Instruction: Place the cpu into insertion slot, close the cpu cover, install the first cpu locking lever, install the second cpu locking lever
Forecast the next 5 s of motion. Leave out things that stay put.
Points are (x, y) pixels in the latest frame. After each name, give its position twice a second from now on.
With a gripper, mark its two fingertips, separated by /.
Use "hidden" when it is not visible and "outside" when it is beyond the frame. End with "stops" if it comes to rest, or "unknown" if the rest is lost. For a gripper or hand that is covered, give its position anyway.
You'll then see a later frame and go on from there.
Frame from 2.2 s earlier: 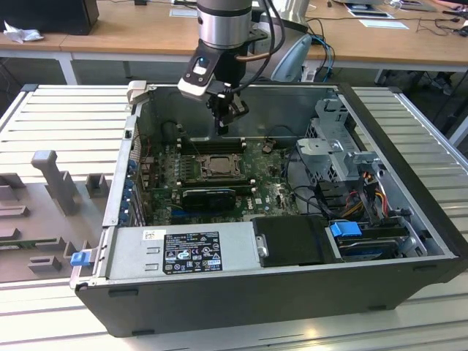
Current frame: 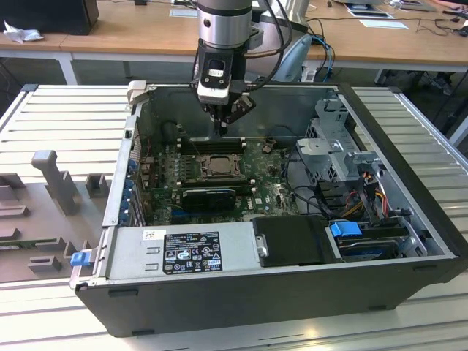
gripper: (221, 135)/(221, 135) (221, 135)/(220, 135) (220, 135)/(220, 135) (220, 135)/(220, 135) (220, 135)/(220, 135) (220, 135)/(219, 135) (220, 135)/(219, 135) (217, 135)/(216, 135) (212, 135)/(212, 135) (211, 138)/(210, 138) (199, 140)/(199, 140)

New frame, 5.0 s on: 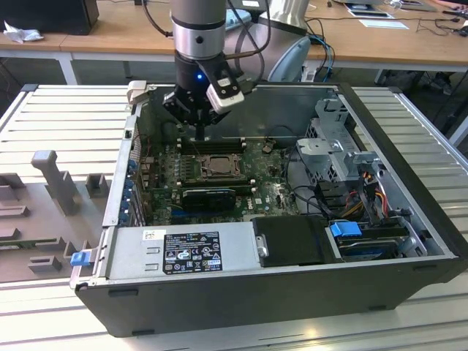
metal cpu locking lever: (195, 146) (195, 146) (195, 146) (195, 146) (195, 146) (195, 146) (196, 146) (197, 145) (201, 145) (209, 147) (216, 148)
gripper: (199, 140)/(199, 140) (192, 141)/(192, 141) (185, 143)/(185, 143) (181, 143)/(181, 143) (181, 142)/(181, 142) (181, 141)/(181, 141) (181, 140)/(181, 140) (190, 139)/(190, 139) (197, 139)/(197, 139) (204, 139)/(204, 139) (208, 139)/(207, 139)

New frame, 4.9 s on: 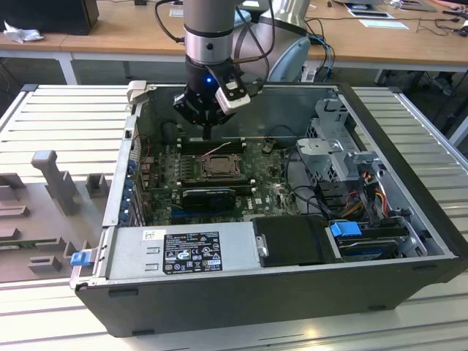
gripper: (207, 139)/(207, 139) (209, 139)/(209, 139) (209, 139)/(209, 139) (210, 138)/(210, 138) (211, 139)/(210, 139) (214, 141)/(214, 141) (217, 143)/(217, 143) (219, 145)/(219, 145) (221, 145)/(220, 145) (223, 145)/(222, 145) (224, 146)/(224, 146)

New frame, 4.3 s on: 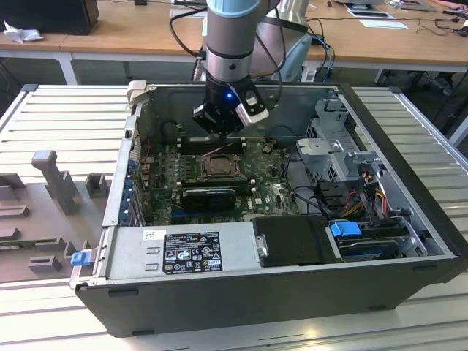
gripper: (222, 145)/(222, 145) (224, 146)/(224, 146) (225, 148)/(224, 148) (225, 150)/(225, 150) stops

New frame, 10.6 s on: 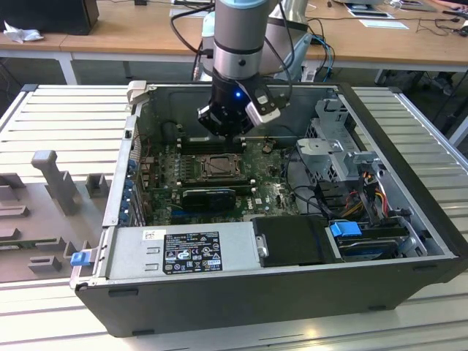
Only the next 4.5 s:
gripper: (228, 148)/(228, 148) (228, 151)/(228, 151) (229, 153)/(228, 153) (229, 157)/(229, 157) (230, 161)/(229, 161) (230, 167)/(230, 167) (228, 170)/(228, 170) (222, 169)/(221, 169) (215, 170)/(215, 170) (215, 173)/(214, 173)

